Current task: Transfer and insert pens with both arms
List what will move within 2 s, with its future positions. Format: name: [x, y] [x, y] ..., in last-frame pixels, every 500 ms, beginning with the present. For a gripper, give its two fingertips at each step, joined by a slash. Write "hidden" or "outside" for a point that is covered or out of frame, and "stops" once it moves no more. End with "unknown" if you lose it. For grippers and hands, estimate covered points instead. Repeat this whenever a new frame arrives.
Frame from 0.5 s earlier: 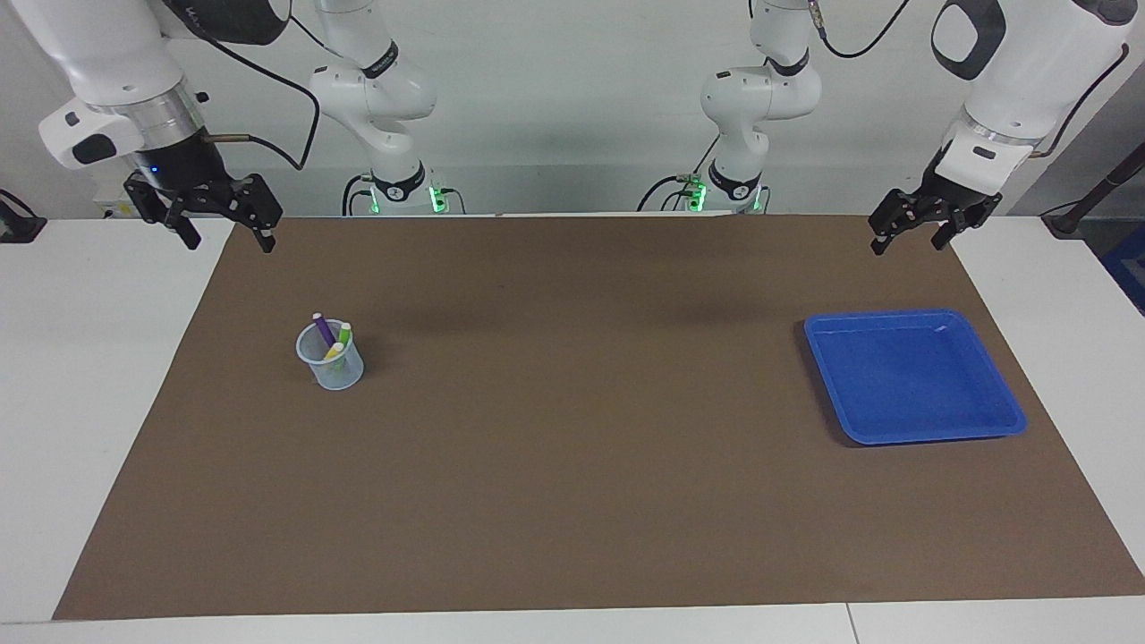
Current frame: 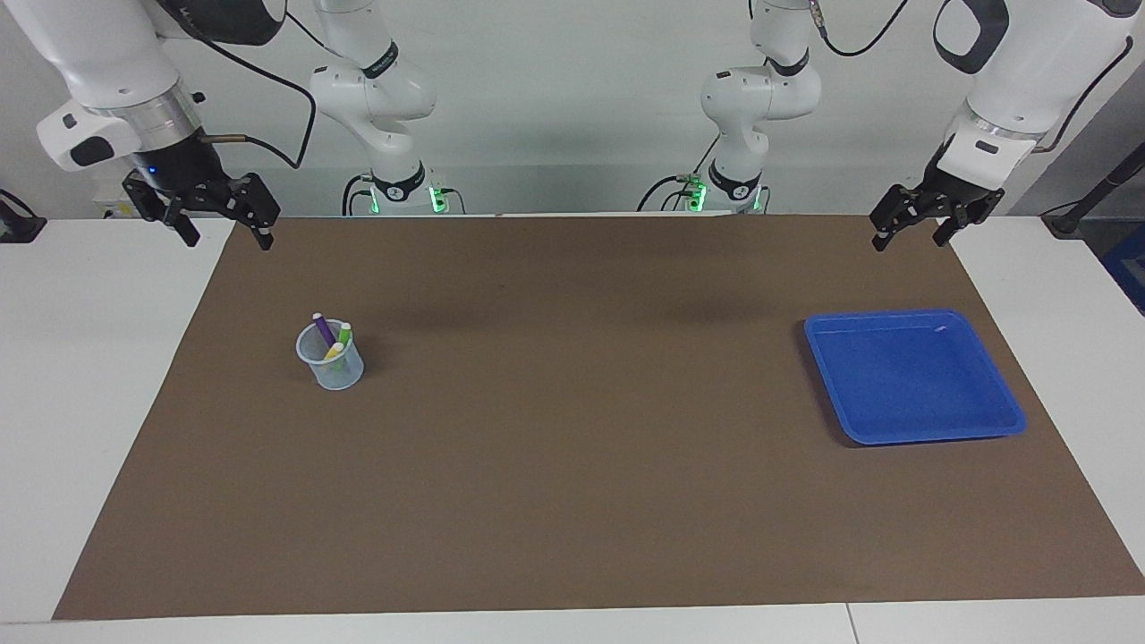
robot's right gripper: [196, 242]/[266, 245] [217, 243]/[287, 243] [221, 241]/[292, 240] [209, 227]/[281, 226] [207, 227]/[278, 226]

